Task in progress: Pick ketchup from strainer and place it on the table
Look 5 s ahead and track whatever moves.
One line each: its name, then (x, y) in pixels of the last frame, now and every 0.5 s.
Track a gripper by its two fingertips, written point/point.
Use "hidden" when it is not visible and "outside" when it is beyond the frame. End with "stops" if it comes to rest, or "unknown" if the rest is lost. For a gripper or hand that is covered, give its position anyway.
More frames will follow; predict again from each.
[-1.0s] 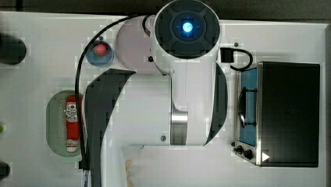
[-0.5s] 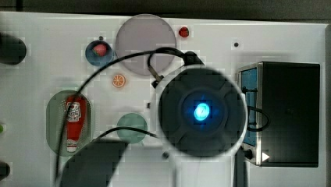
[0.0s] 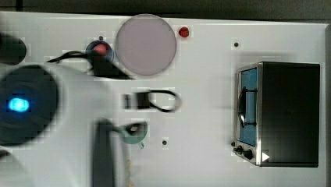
red ketchup bottle: hidden (74, 121) (74, 121) (74, 121) (74, 121) (75, 120) (74, 117) (66, 113) (58, 100) (66, 84) hidden
gripper: (133, 119)/(104, 96) (80, 124)/(50, 112) (60, 131)/(30, 126) (67, 131)/(41, 130) (79, 128)/(55, 127) (87, 125)/(66, 123) (81, 119)/(66, 118) (77, 122)/(61, 119) (53, 113)/(34, 106) (100, 80)/(80, 73) (193, 69)/(175, 62)

